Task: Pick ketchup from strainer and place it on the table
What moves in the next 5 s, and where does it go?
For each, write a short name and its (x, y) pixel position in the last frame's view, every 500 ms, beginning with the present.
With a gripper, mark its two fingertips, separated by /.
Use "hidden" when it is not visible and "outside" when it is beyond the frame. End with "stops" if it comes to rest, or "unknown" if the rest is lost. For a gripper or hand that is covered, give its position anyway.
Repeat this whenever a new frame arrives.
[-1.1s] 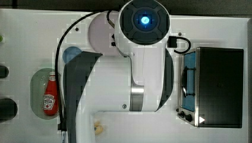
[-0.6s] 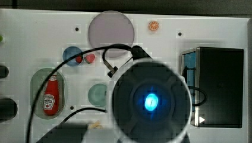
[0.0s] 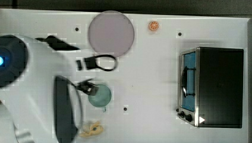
red ketchup bottle: hidden hidden (51, 95) (51, 95) (51, 95) (51, 95) (49, 93) (46, 94) (43, 89) (65, 69) (94, 51)
gripper: (90, 87)/(66, 74) (56, 103)/(34, 98) (33, 106)/(11, 106) (50, 107)/(30, 107) (55, 105)/(37, 105) (58, 104)/(43, 104) (54, 102)/(42, 102) (49, 107)/(35, 105) (41, 104)/(26, 102) (63, 79)/(48, 75) (112, 64)/(97, 57)

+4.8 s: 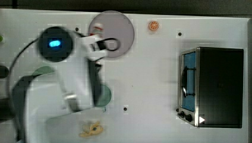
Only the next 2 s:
gripper: (94, 67)/(79, 60) (135, 67)/(122, 59) (144, 83)/(131, 75) (142, 86)/(131, 79) (143, 90)/(128, 81)

